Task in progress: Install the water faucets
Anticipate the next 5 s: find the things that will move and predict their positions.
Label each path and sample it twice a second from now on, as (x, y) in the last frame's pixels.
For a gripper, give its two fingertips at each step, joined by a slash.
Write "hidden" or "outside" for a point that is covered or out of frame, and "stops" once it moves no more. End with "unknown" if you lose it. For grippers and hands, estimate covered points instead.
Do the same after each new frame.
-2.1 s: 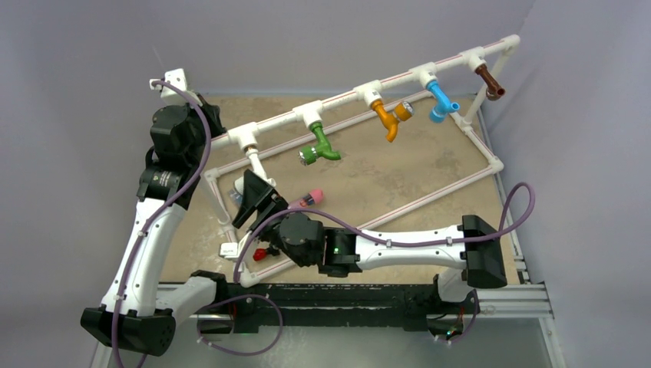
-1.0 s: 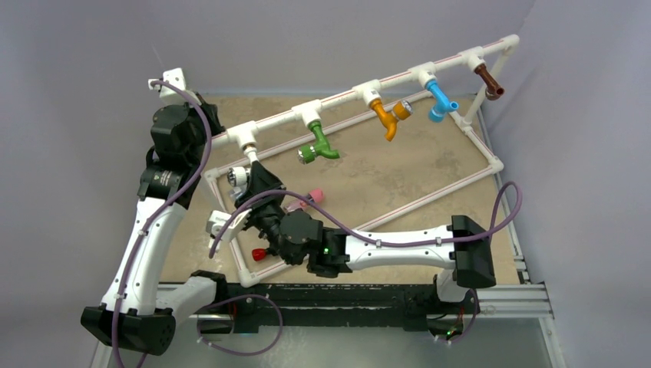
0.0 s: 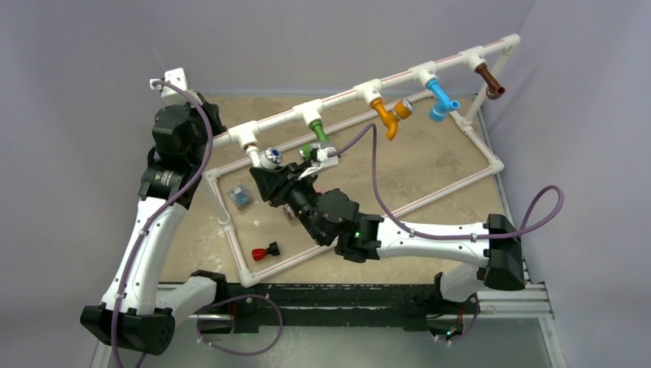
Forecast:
robot's right gripper: (255, 165)/(262, 164) (271, 138)/(288, 142) (284, 154)/(311, 142) (292, 177)/(314, 139) (293, 186)/(289, 165) (266, 190)/(254, 177) (258, 186)/(249, 177) (259, 174)/(257, 171) (256, 173)/(256, 168) (259, 171)/(266, 165) (260, 168)/(265, 167)

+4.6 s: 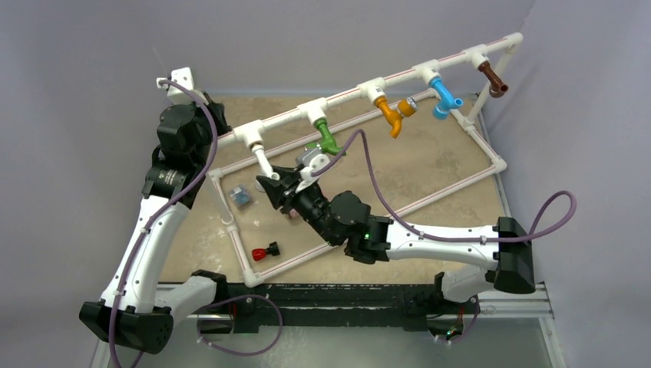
robot's right gripper: (261, 172)/(269, 167) (260, 166)/(264, 166) (274, 152)/(280, 156) (287, 165)/(303, 162) (300, 170)/(325, 153) (302, 129)/(325, 94) (264, 209)/(268, 169) (268, 202)/(260, 182) (258, 187)/(253, 180) (255, 181)/(255, 181) (255, 181)/(258, 175)

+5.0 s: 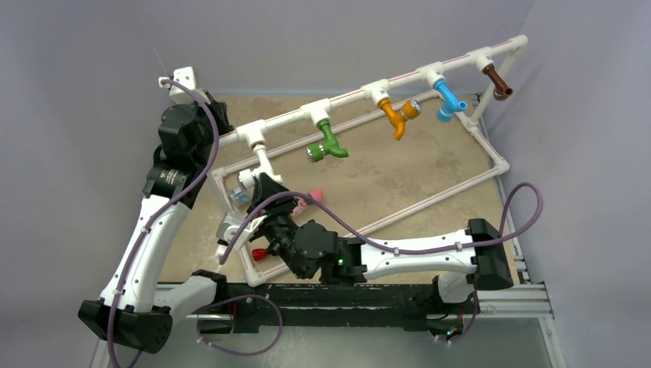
white faucet: (259, 171) (262, 174) (262, 175) (262, 175) (260, 173) (263, 169) (271, 165) (274, 168) stops
robot's right gripper: (255, 180)/(259, 174) (260, 191)/(278, 160) (268, 203)/(267, 176) (261, 190)/(254, 172) (253, 173)/(253, 164) (251, 164)/(263, 154) (264, 155)/(273, 154) (297, 125)/(305, 131) (287, 125)/(310, 113) (276, 181)/(290, 144) (291, 182)/(285, 163)

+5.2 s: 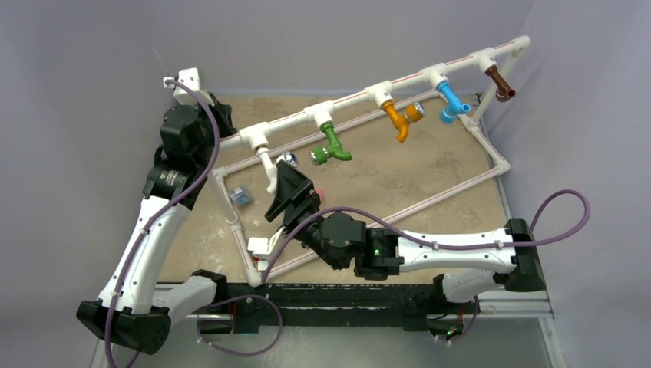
robot's right gripper: (285, 180)/(278, 164) (271, 178)/(267, 172) (268, 173)/(269, 168) (268, 171)/(275, 167) (268, 171)/(271, 172) (300, 142)/(303, 148) (304, 141)/(325, 132) (301, 157)/(324, 124) (291, 194)/(293, 163) (286, 188)/(282, 170) (272, 180)/(267, 168)

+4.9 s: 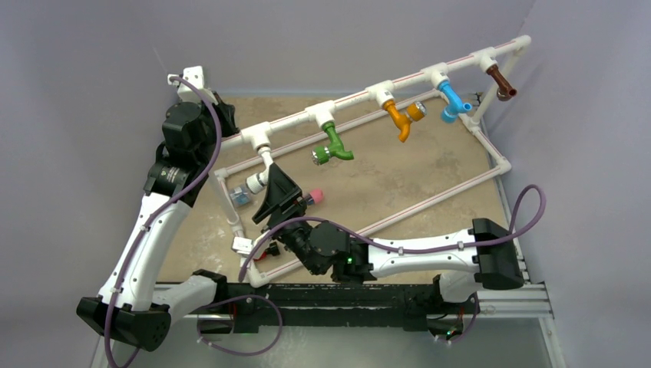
robot's right gripper: (274, 180)/(269, 168) (262, 173)/(260, 169) (258, 172)/(263, 165) (269, 164)/(278, 161) (271, 158)/(280, 161) (292, 152)/(304, 157) (296, 161)/(320, 142) (293, 183)/(309, 147) (303, 182)/(299, 163) (287, 178)/(279, 163) (276, 184)/(265, 169)

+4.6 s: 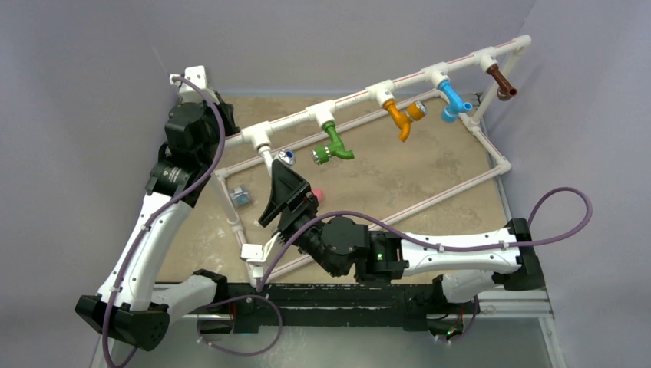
robot's right gripper: (280, 180)/(272, 164) (278, 180)/(268, 165) (286, 181)/(274, 165) (287, 166)/(281, 154) (281, 167)/(282, 155) (258, 174)/(270, 165) (253, 169)/(263, 169) (265, 158)/(281, 161) (280, 161)/(302, 156) (288, 155)/(318, 123) (299, 190)/(298, 163)

